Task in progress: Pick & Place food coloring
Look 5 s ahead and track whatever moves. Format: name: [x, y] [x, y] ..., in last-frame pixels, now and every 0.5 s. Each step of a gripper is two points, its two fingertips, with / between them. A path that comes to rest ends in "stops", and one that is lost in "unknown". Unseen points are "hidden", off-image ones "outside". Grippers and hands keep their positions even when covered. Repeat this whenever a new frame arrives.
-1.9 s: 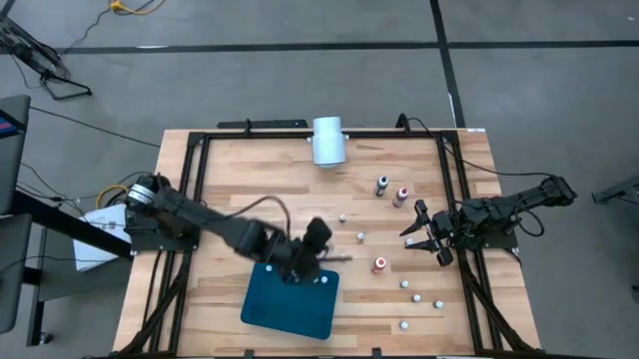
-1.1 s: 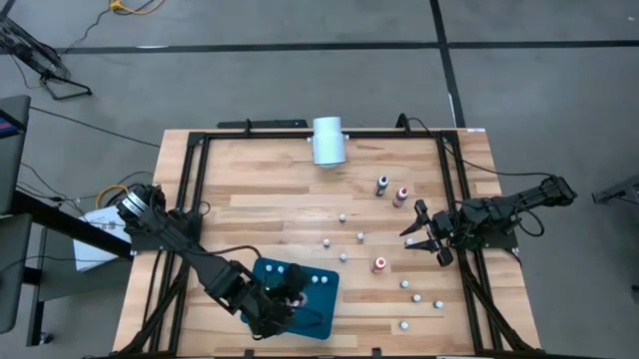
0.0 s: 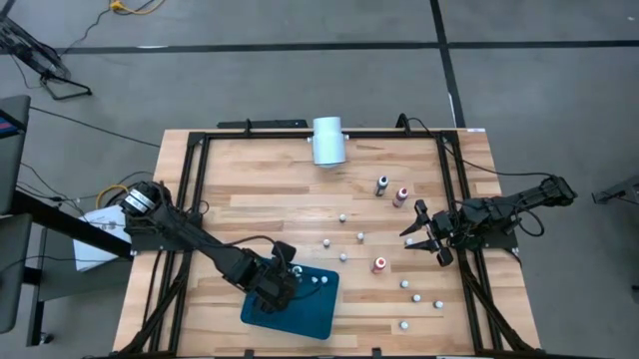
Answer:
robot's left gripper: [290, 273]/[286, 283] [292, 274]/[288, 286] [290, 275]/[285, 287] [277, 235]/[274, 247] [301, 229]/[298, 240] [311, 220]/[307, 232] [327, 228]/[322, 239] [327, 235]/[322, 245] [330, 237]/[324, 247] [330, 240]/[327, 245] [332, 237]/[330, 241]

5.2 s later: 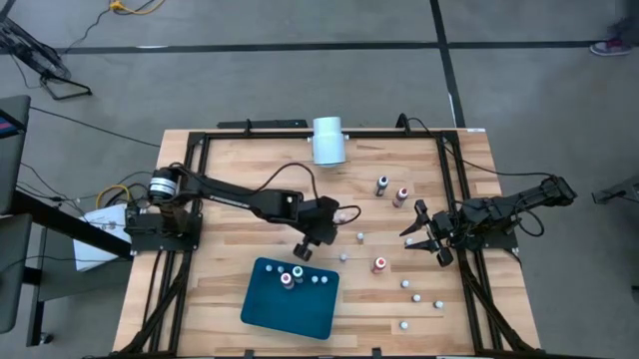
robot's left gripper: [332, 236]/[331, 239] [319, 253]/[317, 256] [289, 277]/[286, 281] [274, 287]/[272, 291] [273, 278]/[272, 282] [271, 280]/[269, 284] [271, 279]/[268, 287] [273, 273]/[269, 282] [283, 249]/[280, 259] [306, 231]/[303, 243] [334, 206]/[331, 217]

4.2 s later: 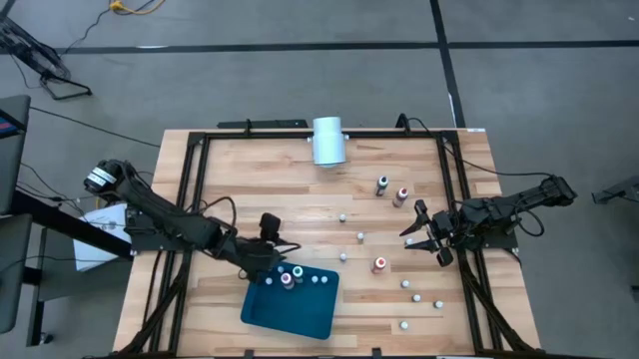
robot's left gripper: [290, 243]/[286, 256] [318, 224]/[315, 235] [338, 205]/[335, 215] [342, 208]/[337, 218] [342, 209]/[337, 218] [346, 214]/[341, 223] [348, 213]/[343, 223] [348, 214]/[343, 223] [346, 218]/[345, 221] [346, 223]/[344, 226] [320, 262]/[317, 265]

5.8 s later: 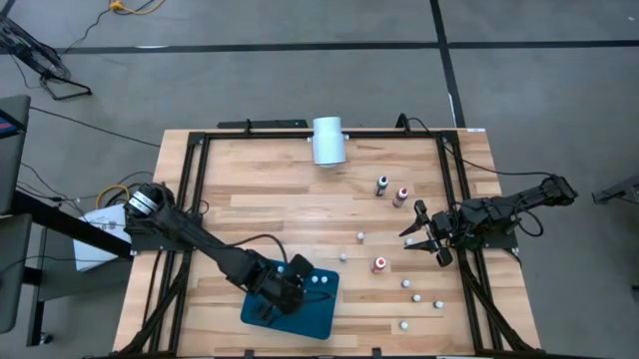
robot's left gripper: [302, 293]/[300, 297] [303, 291]/[300, 294] [303, 296]/[301, 299] [300, 298]/[296, 303] [301, 300]/[296, 306] [299, 290]/[294, 296] [271, 232]/[269, 239] [257, 212]/[257, 220] [251, 214]/[251, 222] stops

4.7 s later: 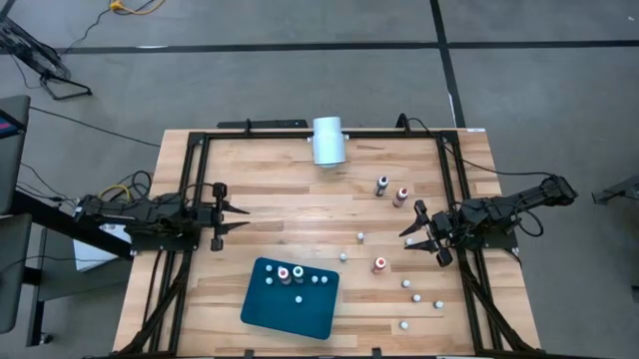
robot's right gripper: [404, 247]/[399, 237] [404, 247]/[399, 237] [405, 247]/[400, 237] [396, 231]/[395, 222] [388, 206]/[388, 195] [400, 191]/[405, 177] [400, 192]/[408, 179] [399, 196]/[407, 184] [400, 201]/[408, 189] [399, 198]/[403, 189] [401, 200]/[403, 194]

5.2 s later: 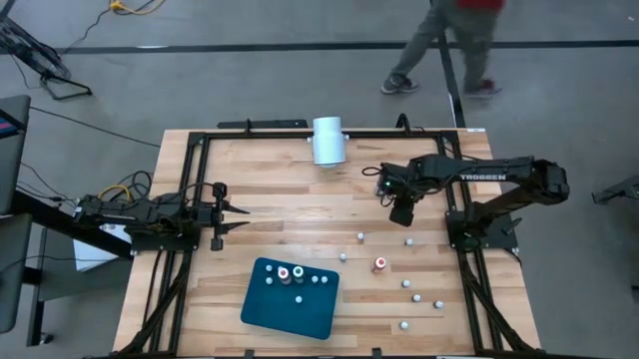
purple food coloring bottle: hidden [386, 204] [362, 219] [341, 251] hidden hidden hidden hidden hidden hidden [326, 285]
robot's right gripper: [398, 204]/[400, 198] [389, 204]/[390, 197] [367, 214]/[365, 206] [346, 253]/[342, 245] [337, 283]/[332, 275] [335, 288]/[330, 281] [334, 291]/[329, 285] [335, 291]/[329, 286] [335, 292]/[328, 285] [332, 281]/[326, 274] [354, 259]/[347, 246]

